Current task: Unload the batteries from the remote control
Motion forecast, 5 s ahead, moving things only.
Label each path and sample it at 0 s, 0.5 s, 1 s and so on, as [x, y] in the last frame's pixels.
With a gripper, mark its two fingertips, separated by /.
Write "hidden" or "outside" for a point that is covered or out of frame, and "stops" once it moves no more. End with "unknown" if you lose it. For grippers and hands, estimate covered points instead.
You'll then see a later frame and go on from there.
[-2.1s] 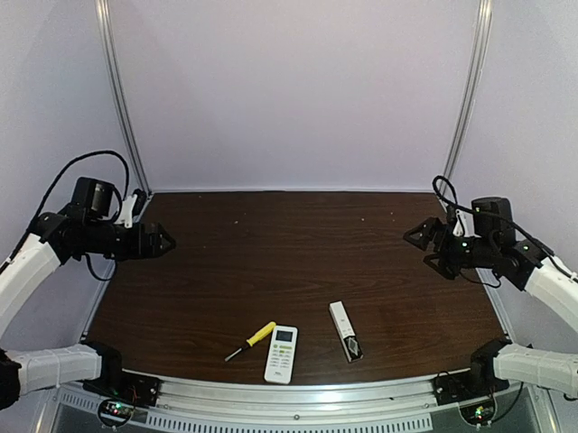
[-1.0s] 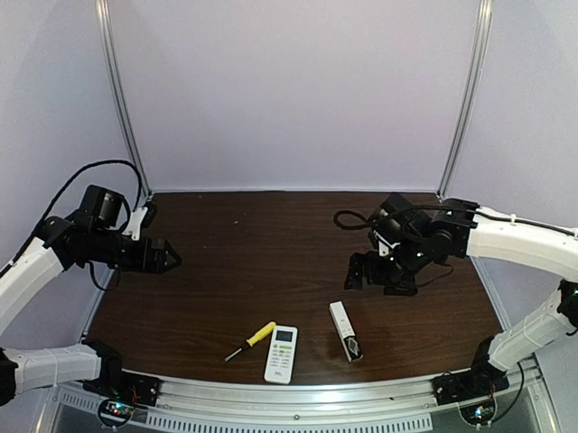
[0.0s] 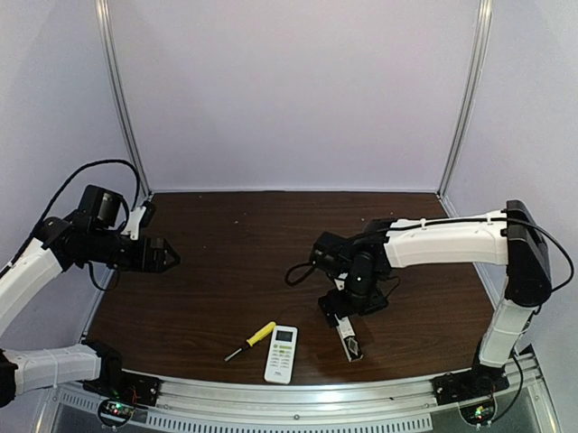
slim white remote control: [346, 332] [346, 332] [346, 332] [337, 314] [316, 241] [303, 180] [296, 155] [301, 148] [309, 150] [311, 151] [317, 145]
white battery cover: hidden hidden hidden hidden hidden [300, 177] [295, 151] [299, 144] [308, 146] [309, 148] [315, 142]
left gripper: [180, 261]/[174, 258] [178, 259]/[172, 256] [179, 261]/[173, 258] [177, 250]/[172, 248] [176, 209]/[172, 215] [192, 175]/[192, 188] [231, 165]/[232, 178] [277, 166]/[272, 176] [289, 158]/[283, 168] [292, 160]/[287, 169] [295, 165]/[289, 174]
right gripper: [329, 324]/[360, 313] [331, 329]/[358, 321] [337, 332]/[352, 327] [329, 313]/[343, 309] [306, 235]/[318, 238] [297, 170]/[306, 179] [292, 144]/[301, 156] [296, 137]/[305, 151] [305, 139]/[313, 152] [306, 141]/[314, 154] [311, 136]/[320, 149]

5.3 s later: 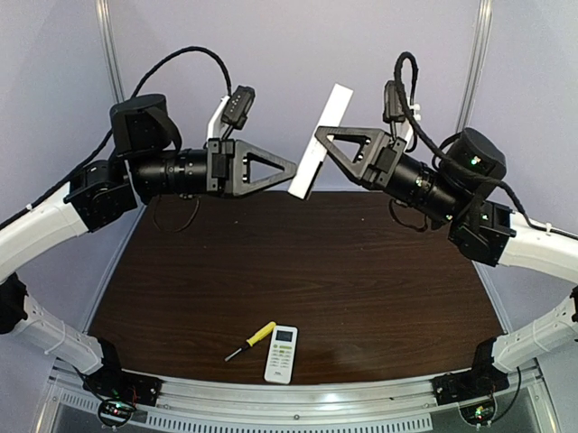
slim white remote control: [321, 142] [322, 141] [323, 140] [321, 139] [319, 141] [317, 143] [315, 145] [310, 161] [312, 156] [321, 139] [326, 131]
white battery cover: [319, 138] [320, 138] [321, 136] [319, 136] [317, 137] [315, 139] [313, 142] [309, 157] [310, 152] [319, 135] [326, 127]
left gripper: [296, 169]/[291, 177] [298, 171]/[292, 179] [300, 180]/[294, 186] [293, 177]/[288, 184] [292, 177]/[287, 185] [292, 178]/[286, 185] [292, 173]/[287, 181] [300, 152]/[296, 161] [294, 154]/[290, 165] [290, 163]/[287, 171] [318, 179]/[310, 181]
right gripper: [315, 133]/[323, 146] [316, 131]/[324, 145] [317, 129]/[325, 143] [316, 129]/[324, 144] [313, 131]/[322, 144] [311, 132]/[320, 145] [310, 135]/[318, 148] [304, 150]/[313, 164] [307, 146]/[315, 159] [315, 129]/[323, 143] [322, 121]/[329, 136]

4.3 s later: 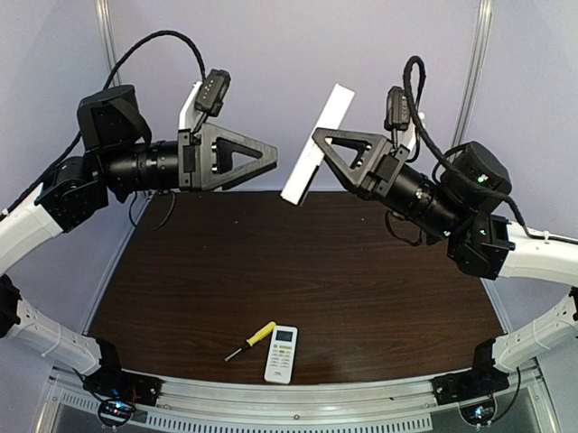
slim white remote control: [318, 144] [325, 129] [327, 139] [322, 155] [313, 174] [296, 207] [285, 243] [278, 263] [276, 268] [282, 266] [289, 267]
white battery cover: [316, 141] [325, 125] [327, 134] [323, 149] [316, 167] [302, 200] [292, 235] [286, 255] [284, 261] [290, 261] [296, 262]
left gripper: [277, 153]/[276, 165] [315, 180]/[307, 182] [320, 171]/[312, 175] [313, 184]/[306, 183] [302, 202]/[295, 196] [283, 233]/[275, 224] [270, 263]/[262, 251] [260, 279]/[253, 265] [257, 282]/[251, 268] [263, 280]/[256, 266] [269, 281]/[263, 266]
right gripper: [312, 134]/[321, 148] [321, 118]/[328, 134] [322, 129]/[330, 143] [356, 138]/[361, 158] [393, 153]/[398, 178] [405, 196]/[420, 220] [384, 230]/[407, 252] [360, 249]/[388, 271] [336, 248]/[365, 272] [316, 248]/[344, 270] [306, 256]/[329, 273]

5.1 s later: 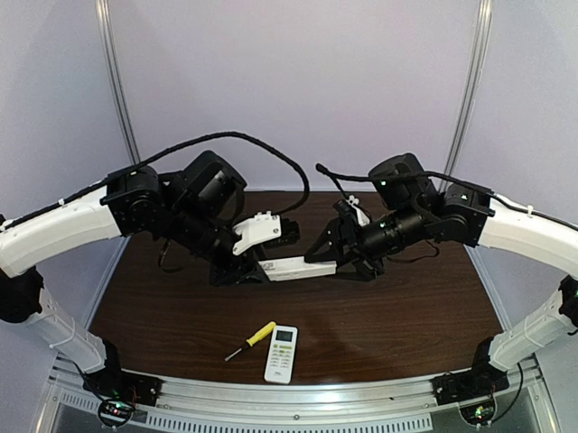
slim white remote control: [290, 269] [291, 264] [296, 263] [299, 263] [300, 264] [301, 266] [304, 270] [306, 272] stops
white battery cover: [297, 263] [298, 259] [303, 258] [306, 258] [306, 259] [307, 261] [310, 265] [312, 266] stops
left gripper: [270, 281]/[264, 267] [271, 280]/[264, 265] [275, 278]/[268, 264] [278, 278]/[271, 263] [278, 279]/[272, 264] [279, 281]/[272, 266] [282, 285]/[275, 269] [284, 287]/[277, 271] stops
right gripper: [304, 259]/[326, 274] [312, 256]/[324, 267] [326, 253]/[339, 268] [336, 249]/[349, 266] [340, 243]/[352, 262] [341, 237]/[353, 259] [338, 240]/[350, 260] [337, 244]/[349, 261] [340, 252]/[348, 262] stops

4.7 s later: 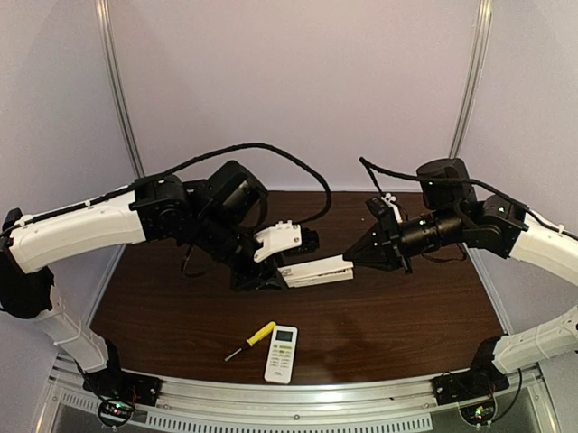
slim white remote control: [309, 275] [308, 274] [307, 274] [305, 273] [302, 273] [299, 273] [290, 275] [281, 277] stops
white battery cover: [315, 267] [314, 266] [314, 264] [318, 256] [326, 243] [334, 229] [340, 234] [342, 242] [339, 245] [338, 255] [335, 272]
left gripper: [288, 289]/[281, 272] [288, 289]/[280, 272] [287, 289]/[279, 272] [286, 289]/[277, 272] [283, 289]/[274, 272] [280, 289]/[271, 272] [270, 291]/[262, 274] [260, 295]/[252, 278] stops
right gripper: [343, 257]/[347, 262] [341, 254]/[345, 259] [339, 252]/[344, 257] [344, 244]/[348, 249] [352, 233]/[357, 237] [361, 221]/[366, 226] [364, 226]/[369, 231] [364, 235]/[367, 239] [358, 238]/[361, 242] [356, 243]/[361, 248] [358, 251]/[368, 259]

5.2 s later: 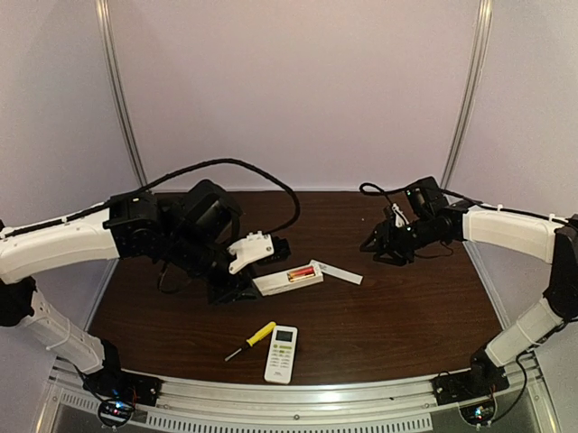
slim white remote control: [283, 281] [284, 293] [292, 306] [299, 316] [311, 301] [308, 301] stops
left gripper: [261, 298]/[255, 280] [262, 308]/[256, 290] [271, 318]/[266, 302] [280, 326]/[276, 311] [292, 309]/[290, 294] [290, 309]/[289, 294] [280, 304]/[293, 293] [269, 279]/[292, 264] [254, 237]/[280, 213] [231, 264]/[256, 242] [221, 309]/[247, 291]
right gripper: [359, 249]/[373, 259] [371, 243]/[390, 256] [384, 246]/[407, 266] [393, 254]/[417, 276] [396, 262]/[420, 284] [393, 265]/[417, 287] [388, 261]/[413, 282] [386, 254]/[411, 275] [388, 250]/[414, 270] [392, 247]/[418, 266] [395, 249]/[419, 267]

